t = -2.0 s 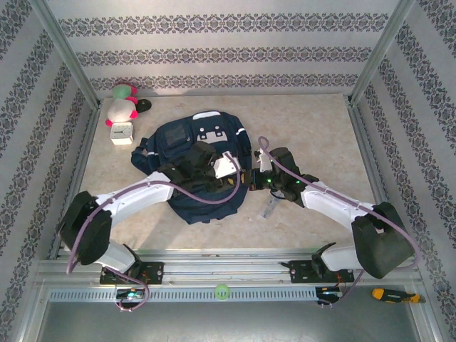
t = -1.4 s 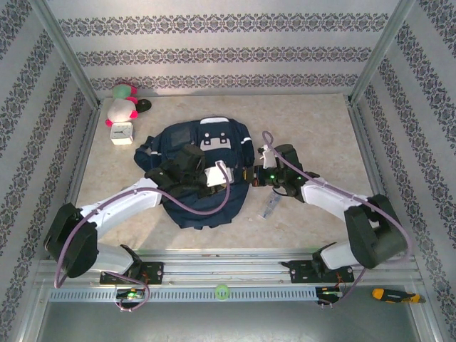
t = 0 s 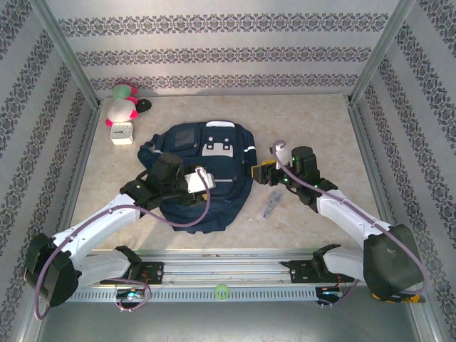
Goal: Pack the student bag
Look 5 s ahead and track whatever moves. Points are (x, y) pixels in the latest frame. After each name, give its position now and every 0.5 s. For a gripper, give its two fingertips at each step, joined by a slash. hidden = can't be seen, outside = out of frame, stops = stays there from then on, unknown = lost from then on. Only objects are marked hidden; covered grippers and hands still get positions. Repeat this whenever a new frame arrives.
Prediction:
robot's left gripper: (203, 174)/(208, 194) (206, 174)/(208, 196) (201, 183)/(199, 206) (198, 191)/(198, 196) (192, 188)/(192, 188) (192, 188)/(192, 188) (193, 188)/(193, 188) (193, 188)/(193, 188) (193, 188)/(193, 188) stops
robot's right gripper: (251, 169)/(261, 165) (239, 183)/(247, 174) (232, 190)/(239, 179) (234, 186)/(241, 174) (237, 180)/(243, 168) (231, 182)/(234, 170) (232, 183)/(233, 178) (231, 184)/(232, 178) (233, 183)/(233, 181) (232, 181)/(232, 181) (233, 177)/(234, 176)

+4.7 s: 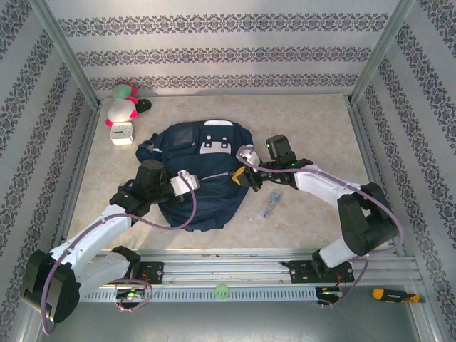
navy blue backpack: (200, 173) (199, 172) (199, 171) (199, 170) (201, 169) (203, 169) (205, 168) (207, 167) stops
robot's left gripper: (193, 185)/(193, 185) (193, 184)/(193, 185) (193, 182)/(193, 182) (194, 182)/(194, 182) (197, 180)/(197, 180) (198, 183)/(198, 183) (201, 175)/(201, 175) (204, 175)/(204, 175) (210, 175)/(210, 175) stops
robot's right gripper: (234, 178)/(234, 178) (230, 179)/(231, 176) (237, 169)/(237, 169) (236, 173)/(236, 173) (232, 179)/(232, 179) (232, 182)/(232, 182) (228, 182)/(228, 182) (221, 183)/(222, 182) (227, 169)/(235, 172) (233, 164)/(239, 169) (231, 158)/(236, 164)

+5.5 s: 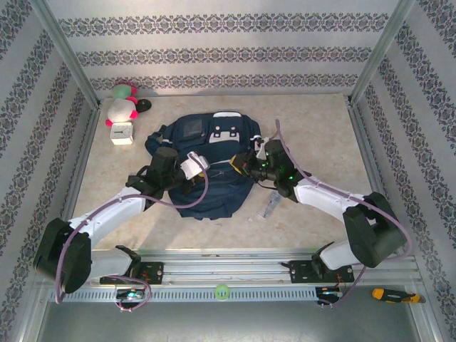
navy blue backpack: (207, 164) (207, 163) (207, 163) (207, 162) (207, 162) (208, 162) (208, 162) (208, 162) (213, 162) (217, 163) (220, 164)
robot's left gripper: (200, 169)/(202, 173) (188, 157)/(199, 167) (200, 172)/(211, 180) (201, 168)/(212, 173) (200, 185)/(212, 182) (203, 177)/(215, 175) (213, 177)/(220, 177) (216, 174)/(220, 174) (205, 174)/(205, 174) (188, 179)/(189, 179) (196, 183)/(196, 183)
robot's right gripper: (231, 162)/(231, 162) (228, 158)/(228, 158) (226, 156)/(226, 156) (226, 155)/(226, 155) (226, 155)/(226, 155) (225, 155)/(226, 155) (226, 154)/(226, 154) (226, 154)/(226, 154) (230, 154)/(230, 154) (244, 148)/(247, 155) (239, 158)/(248, 154)

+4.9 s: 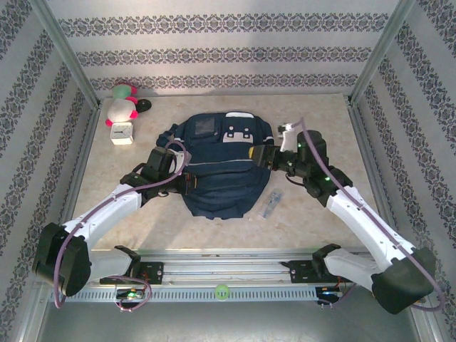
robot's left gripper: (195, 182)/(195, 182) (198, 182)/(198, 182) (191, 177)/(191, 177) (190, 171)/(190, 171) (175, 158)/(188, 164) (193, 152)/(200, 168) (206, 158)/(207, 159) (201, 154)/(202, 156) (207, 129)/(214, 147) (212, 146)/(212, 146) (202, 141)/(202, 142)
robot's right gripper: (250, 151)/(259, 152) (208, 178)/(212, 166) (211, 171)/(211, 171) (219, 171)/(219, 171) (216, 164)/(216, 164) (215, 166)/(215, 165) (221, 163)/(222, 154) (245, 157)/(246, 157) (237, 151)/(237, 151) (235, 148)/(236, 147) (252, 129)/(261, 128)

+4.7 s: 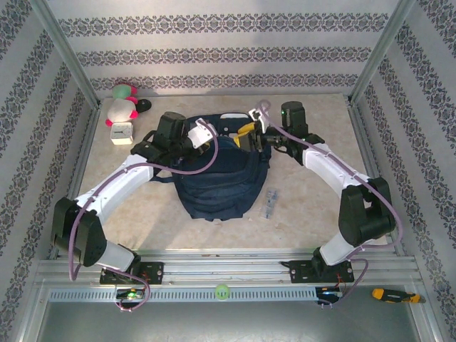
clear plastic pen case: (270, 204) (270, 204) (270, 204) (272, 196) (274, 169) (225, 165) (219, 168) (214, 162) (214, 157) hidden hidden
robot's left gripper: (206, 142)/(207, 143) (201, 141)/(202, 141) (201, 140)/(202, 141) (201, 141)/(202, 142) (203, 142)/(203, 143) (204, 143)/(205, 144) (205, 144)/(206, 144) (205, 144)/(206, 144) (207, 146)/(208, 147) (218, 184)/(219, 190) (199, 153)/(209, 170)
robot's right gripper: (235, 138)/(240, 133) (266, 153)/(278, 156) (264, 204)/(280, 207) (266, 208)/(278, 210) (267, 177)/(275, 177) (225, 172)/(227, 162) (225, 171)/(225, 162) (228, 164)/(230, 149) (235, 163)/(241, 149) (245, 175)/(254, 164) (236, 181)/(243, 165)

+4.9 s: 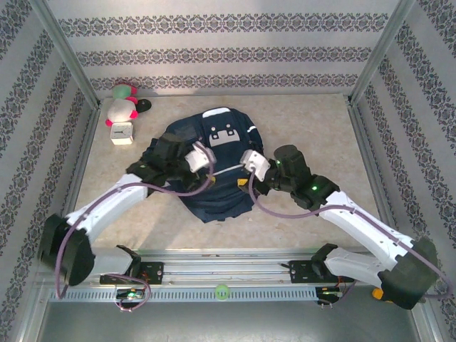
robot's left gripper: (205, 161)/(213, 178) (173, 167)/(186, 181) (175, 169)/(179, 187) (180, 174)/(181, 183) (180, 181)/(180, 182) (182, 188)/(182, 188) stops
robot's right gripper: (239, 180)/(247, 165) (227, 180)/(230, 163) (232, 186)/(235, 170) (235, 188)/(239, 173) (241, 181)/(253, 173) (240, 194)/(250, 197) (233, 188)/(242, 193) (225, 188)/(233, 194) (223, 182)/(231, 188) (209, 187)/(217, 192) (217, 191)/(225, 197)

